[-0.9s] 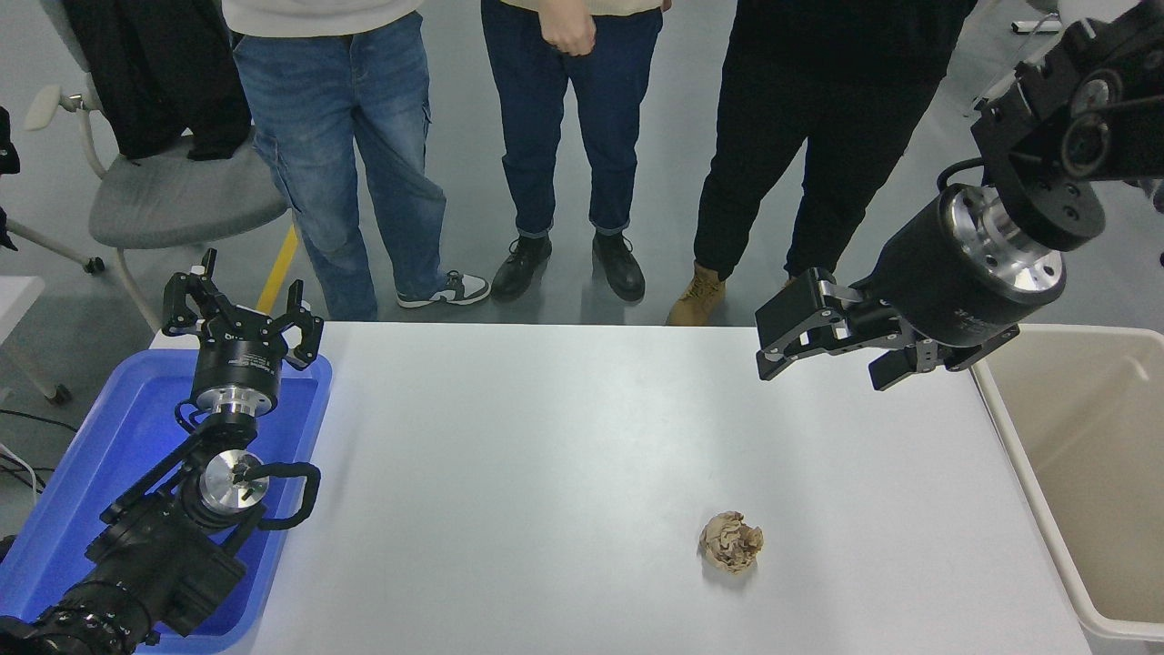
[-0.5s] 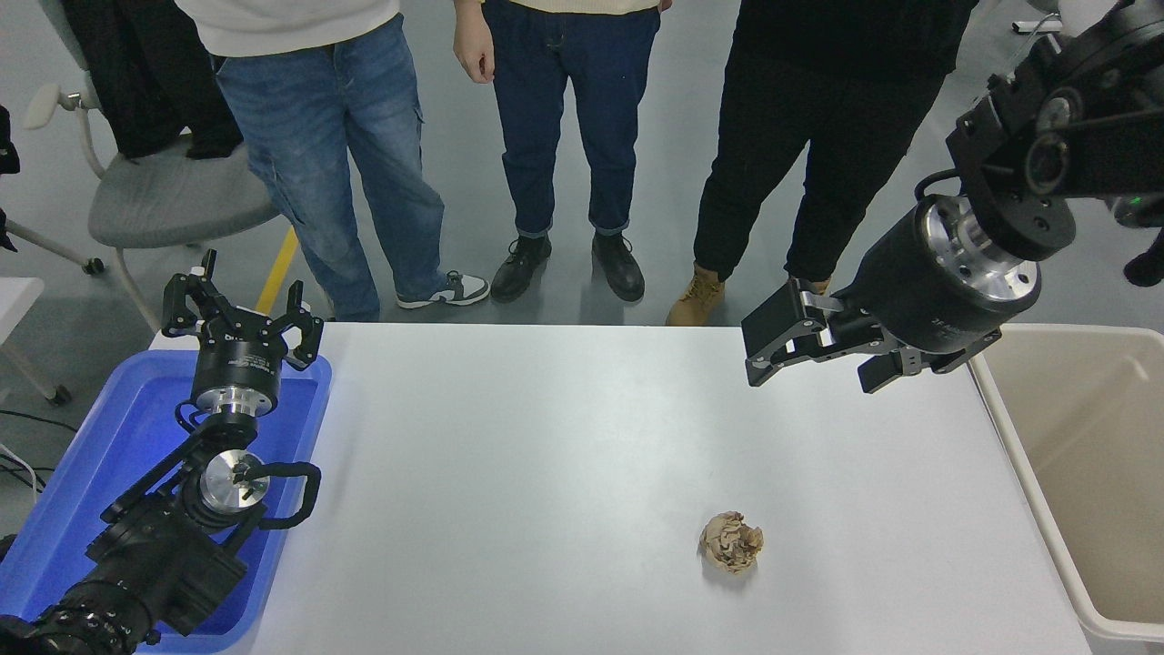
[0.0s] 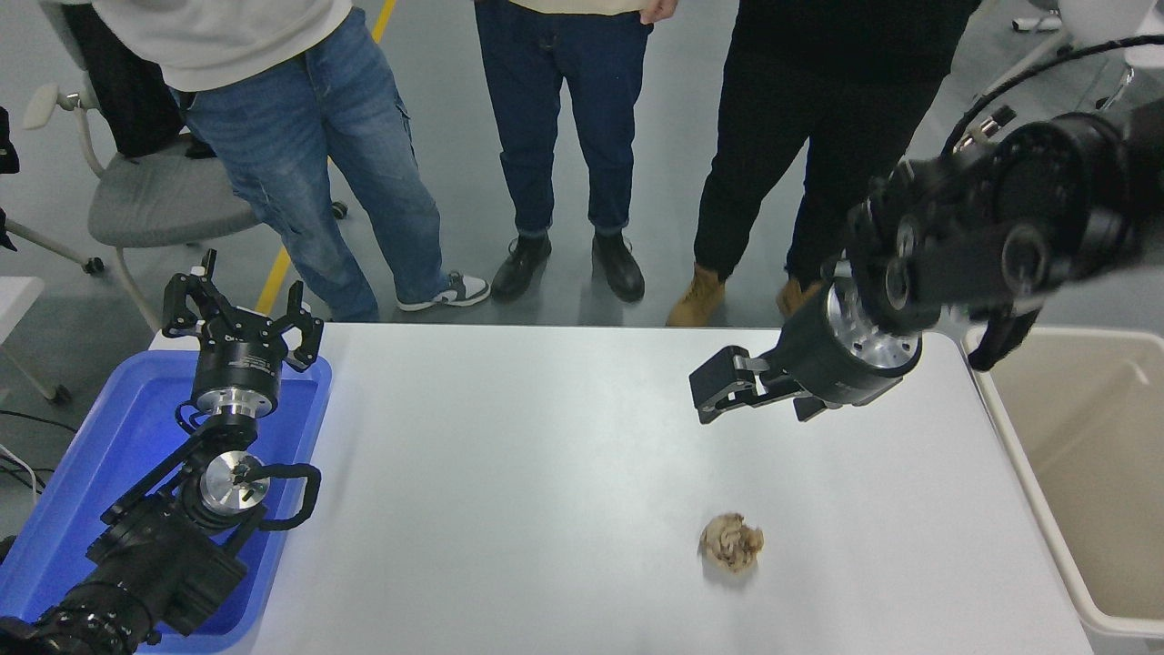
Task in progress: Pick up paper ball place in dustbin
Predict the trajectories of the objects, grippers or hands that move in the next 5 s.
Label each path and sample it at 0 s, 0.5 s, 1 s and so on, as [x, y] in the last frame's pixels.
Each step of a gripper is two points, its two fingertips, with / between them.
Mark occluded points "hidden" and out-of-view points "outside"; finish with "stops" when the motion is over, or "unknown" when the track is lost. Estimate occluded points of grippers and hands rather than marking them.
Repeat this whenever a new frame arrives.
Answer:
crumpled brown paper ball: [731, 542] [731, 542] [731, 542] [731, 542] [726, 546] [717, 552] [708, 550] [729, 504] [835, 364] [931, 323] [1106, 320]
robot's right gripper: [712, 408]/[802, 406] [699, 473]/[775, 472] [707, 523]/[777, 518] [714, 527]/[781, 525] [696, 530]/[763, 530] [704, 545]/[738, 546] [720, 550]/[720, 550] [730, 506]/[730, 506] [839, 356]/[839, 356] [914, 308]/[914, 308] [1151, 313]/[1151, 313]

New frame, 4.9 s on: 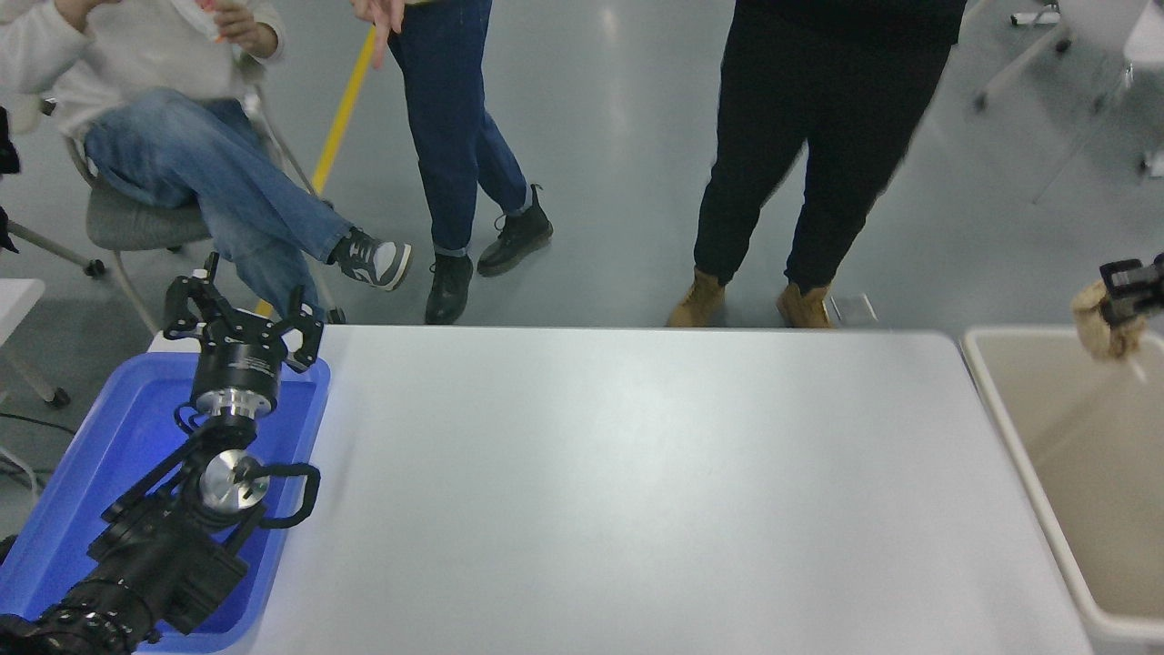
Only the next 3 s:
crumpled brown paper ball: [1106, 320] hidden [1144, 449] [1122, 477] hidden hidden hidden
robot's right gripper: [1105, 307]/[1105, 307] outside outside [1094, 460]/outside [1071, 428]/[1147, 467] [958, 260]/[950, 327] [890, 214]/[828, 269]

